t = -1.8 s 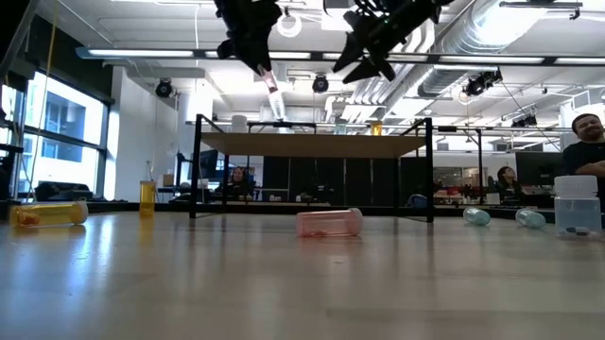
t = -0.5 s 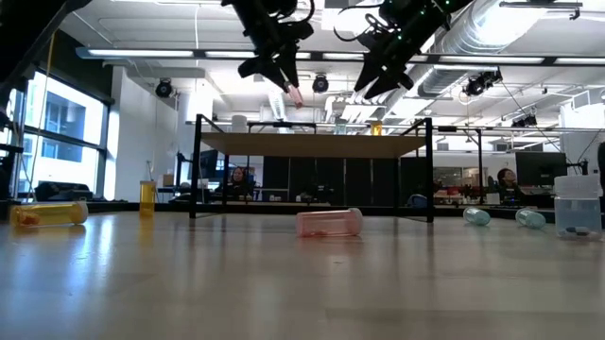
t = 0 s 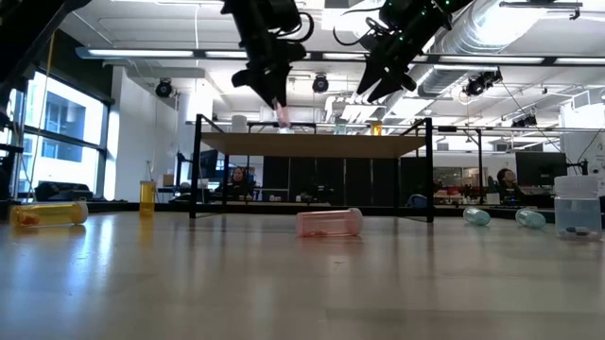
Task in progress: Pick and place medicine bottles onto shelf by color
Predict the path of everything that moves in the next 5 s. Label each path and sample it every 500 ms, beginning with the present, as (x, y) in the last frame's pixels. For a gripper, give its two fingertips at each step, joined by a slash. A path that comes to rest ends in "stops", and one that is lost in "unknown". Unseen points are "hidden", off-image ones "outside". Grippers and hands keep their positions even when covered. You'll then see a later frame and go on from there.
pink medicine bottle: (282, 114) (279, 123) stops
robot's left gripper: (276, 109)/(282, 106) (275, 119)/(280, 118) (277, 124)/(281, 123) (278, 123)/(283, 122) (278, 123)/(284, 122) (285, 105)/(292, 103) (273, 82)/(279, 78) (271, 99)/(276, 94) (267, 99)/(273, 94) (273, 120)/(280, 119) (274, 122)/(281, 122)

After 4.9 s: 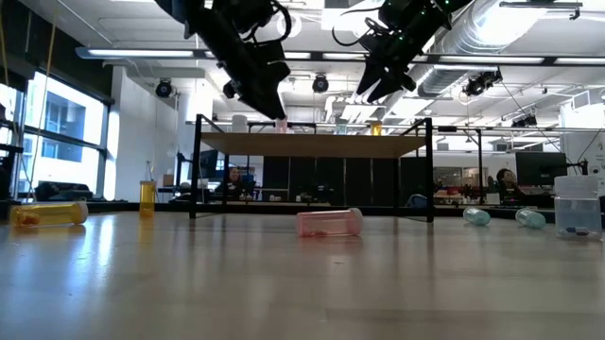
robot's left gripper: (274, 118)/(281, 119) (277, 135)/(284, 136) (281, 133)/(288, 134) (284, 138)/(292, 139) (285, 134)/(293, 135) (274, 112)/(282, 112) (248, 75)/(256, 74) (231, 86)/(238, 84) (219, 90)/(226, 90) (214, 92)/(221, 91) (214, 92)/(221, 91)
robot's right gripper: (358, 94)/(367, 101) (358, 94)/(367, 101) (358, 94)/(367, 101) (358, 94)/(367, 101) (358, 94)/(367, 102) (358, 94)/(367, 101) (349, 85)/(357, 95) (312, 46)/(319, 59) (276, 73)/(284, 82) (256, 107)/(266, 113) (260, 114)/(273, 119)

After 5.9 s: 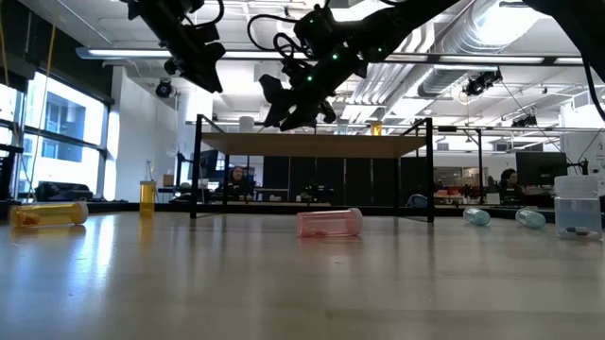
robot's left gripper: (214, 92)/(221, 92) (214, 92)/(221, 92) (205, 82)/(212, 81) (218, 73)/(222, 68) (224, 67)/(228, 61) stops
robot's right gripper: (266, 124)/(280, 129) (267, 125)/(281, 129) (273, 89)/(286, 95) (312, 59)/(324, 67) (340, 65)/(352, 71) (351, 73)/(361, 78) (352, 56)/(363, 60) (345, 105)/(355, 109) (344, 126)/(353, 130) stops

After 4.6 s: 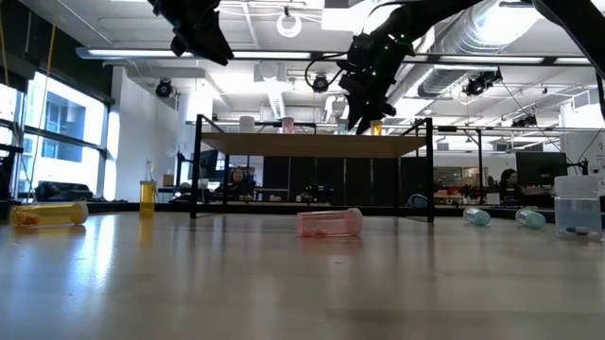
robot's left gripper: (227, 64)/(232, 59) (227, 64)/(232, 59) (226, 65)/(231, 60) (215, 74)/(220, 69) (214, 74)/(217, 69) stops
robot's right gripper: (347, 130)/(356, 134) (344, 129)/(353, 133) (341, 128)/(350, 133) (343, 111)/(352, 116) (363, 89)/(370, 95) (404, 60)/(412, 66) (463, 74)/(480, 81) (504, 105)/(530, 111) (513, 155)/(544, 160) (518, 187)/(552, 192) (519, 207)/(553, 214)

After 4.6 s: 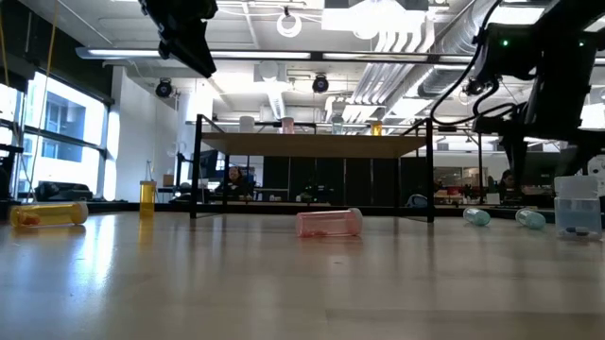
teal medicine bottle: (530, 218) (530, 218) (527, 214) (524, 211) (486, 167) (448, 124) (398, 71) hidden hidden hidden hidden
robot's left gripper: (210, 77)/(214, 73) (210, 77)/(214, 73) (210, 77)/(214, 73) (210, 77)/(214, 73) (207, 79)/(212, 74) (226, 64)/(230, 52) (254, 28)/(257, 11) outside outside outside outside
robot's right gripper: (516, 192)/(550, 198) (518, 208)/(551, 215) (521, 227)/(550, 231) (519, 217)/(533, 219) (518, 196)/(533, 199) (456, 136)/(466, 141) (392, 82)/(398, 88) outside/(353, 5) outside stops

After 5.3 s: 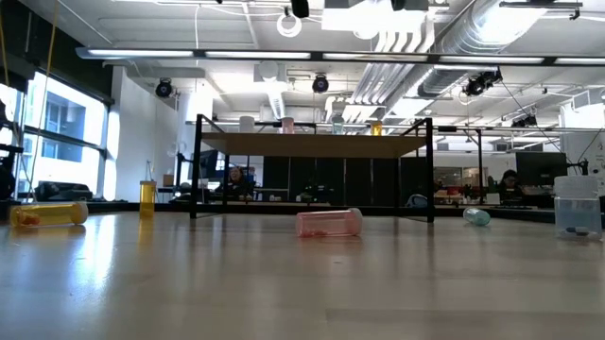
teal medicine bottle: hidden hidden hidden (337, 41) (335, 51) (333, 69) (332, 80) (332, 80) (332, 80) (337, 82) (354, 75)
robot's left gripper: outside outside outside (342, 26)/(346, 20) (340, 58)/(344, 54) (336, 78)/(340, 75) (336, 79)/(340, 76) (339, 75)/(343, 72) (339, 75)/(343, 73) (335, 80)/(342, 78) (317, 78)/(325, 77)
robot's right gripper: outside outside outside/(353, 4) (370, 27)/(374, 42) outside/(349, 10) (328, 50)/(333, 64) (327, 61)/(333, 73) (330, 66)/(334, 75) (331, 69)/(334, 75) (334, 75)/(337, 80) (347, 65)/(351, 70)

